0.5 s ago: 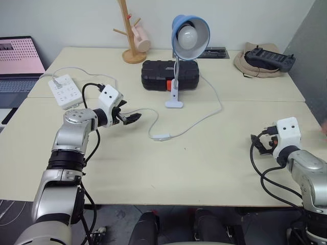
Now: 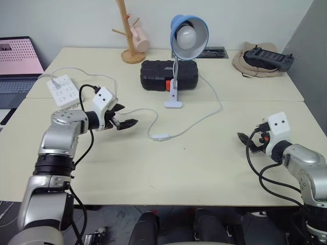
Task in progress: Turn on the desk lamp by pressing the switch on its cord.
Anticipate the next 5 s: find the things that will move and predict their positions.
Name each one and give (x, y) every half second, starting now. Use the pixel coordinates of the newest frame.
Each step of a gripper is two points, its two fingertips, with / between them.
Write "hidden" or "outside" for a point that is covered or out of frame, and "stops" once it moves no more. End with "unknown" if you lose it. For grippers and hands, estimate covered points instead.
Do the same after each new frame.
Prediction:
white inline cord switch: (161, 137) (161, 137) (161, 137) (161, 137) (171, 131) (180, 125) (184, 123) (186, 122) (185, 120) (183, 118) (177, 118)
left gripper: (138, 120)/(125, 107) (145, 130)/(137, 116) (151, 139)/(149, 126) (157, 145)/(158, 134) (167, 140)/(167, 133) (177, 135)/(175, 132) (182, 133)/(180, 132) (184, 133)/(182, 131) (183, 131)/(181, 129) (181, 128)/(178, 126) (175, 129)/(173, 124)
right gripper: (238, 133)/(257, 128) (225, 141)/(242, 131) (213, 149)/(226, 134) (202, 156)/(214, 137) (196, 143)/(205, 132) (189, 130)/(197, 127) (182, 122)/(188, 123) (178, 121)/(184, 124) (182, 125)/(187, 127) (187, 132)/(193, 133) (196, 142)/(206, 138)

